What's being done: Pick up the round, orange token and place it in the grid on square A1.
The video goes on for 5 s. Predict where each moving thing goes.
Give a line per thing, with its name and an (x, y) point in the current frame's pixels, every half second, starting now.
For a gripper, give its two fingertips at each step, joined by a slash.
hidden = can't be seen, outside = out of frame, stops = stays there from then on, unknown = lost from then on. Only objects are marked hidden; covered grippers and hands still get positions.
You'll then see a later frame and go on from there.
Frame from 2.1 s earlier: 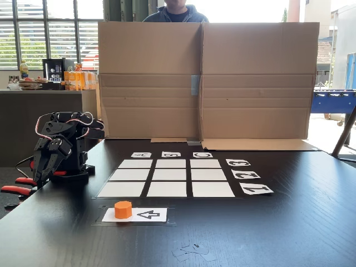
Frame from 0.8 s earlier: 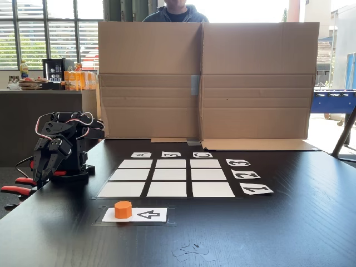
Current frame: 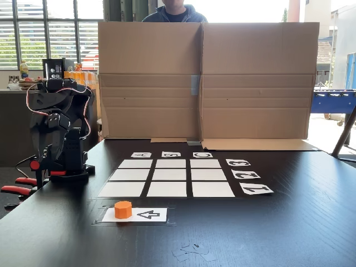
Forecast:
orange token: (123, 210) (123, 210) (123, 210) (123, 210) (123, 210) (123, 210) (123, 210) (121, 210) (120, 208) (115, 196) (105, 174)
black robot gripper: (41, 159)/(55, 162) (52, 161)/(76, 161) (73, 176)/(101, 172) (91, 188)/(123, 181) (102, 198)/(135, 189) (109, 207)/(143, 196) (110, 213)/(144, 203) (110, 216)/(136, 210) (110, 215)/(131, 211) (105, 203)/(126, 200) (95, 180)/(115, 177)

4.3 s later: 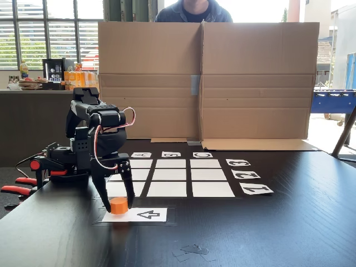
orange token: (119, 205) (109, 183) (99, 161) (96, 153) (104, 167) (111, 178) (116, 185) stops
black robot gripper: (110, 212)/(130, 209) (99, 189)/(120, 186) (89, 165)/(109, 163) (86, 157)/(106, 155) (95, 173)/(113, 170) (103, 184)/(120, 180) (109, 190)/(125, 185) (111, 192)/(126, 186) (112, 192)/(132, 184) (106, 184)/(133, 173) (96, 169)/(131, 158)

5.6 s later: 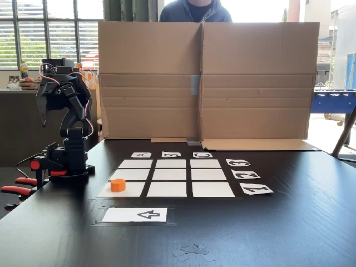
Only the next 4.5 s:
black robot gripper: (44, 127)/(83, 121) (46, 132)/(62, 131) (50, 153)/(56, 152) (50, 167)/(53, 167) (48, 179)/(50, 179) (45, 181)/(48, 181) stops

